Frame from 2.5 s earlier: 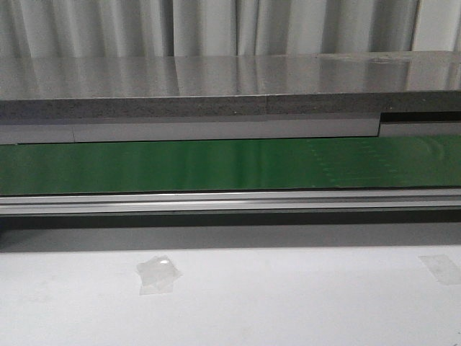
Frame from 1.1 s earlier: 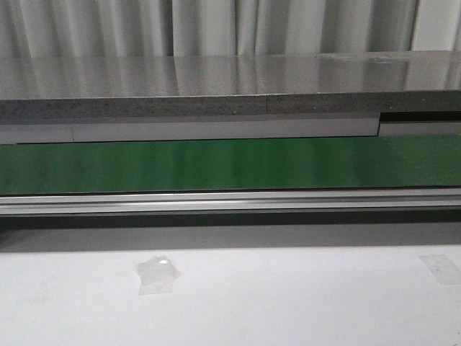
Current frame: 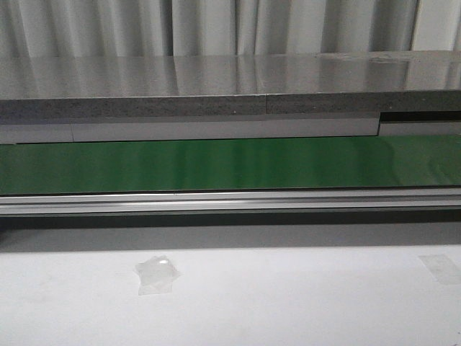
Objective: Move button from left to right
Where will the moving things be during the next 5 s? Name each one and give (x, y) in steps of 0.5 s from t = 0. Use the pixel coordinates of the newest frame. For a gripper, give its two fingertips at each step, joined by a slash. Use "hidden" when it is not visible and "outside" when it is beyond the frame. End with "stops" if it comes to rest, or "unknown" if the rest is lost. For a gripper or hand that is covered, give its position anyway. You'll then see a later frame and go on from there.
yellow and black push button: hidden hidden hidden hidden hidden hidden hidden hidden hidden (7, 154) (24, 154)

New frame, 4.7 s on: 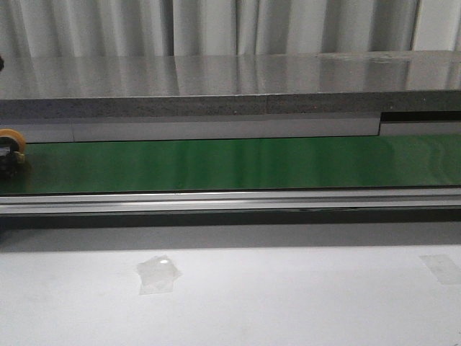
yellow and black push button: (7, 154) (35, 155) (68, 154) (103, 154) (137, 154) (170, 153) (204, 152) (238, 151) (273, 150) (307, 150) (341, 149)
robot's right gripper: outside outside outside outside outside outside outside outside outside outside (408, 63)/outside

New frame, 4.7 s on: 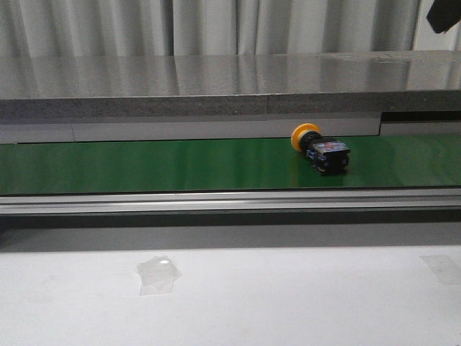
yellow and black push button: (321, 149) (354, 149) (386, 149) (392, 143) hidden hidden hidden hidden hidden hidden hidden
robot's right gripper: (455, 24)/outside (383, 92)/(434, 93) (374, 140)/(421, 135) (388, 149)/(412, 146) (445, 64)/outside outside outside outside outside outside outside

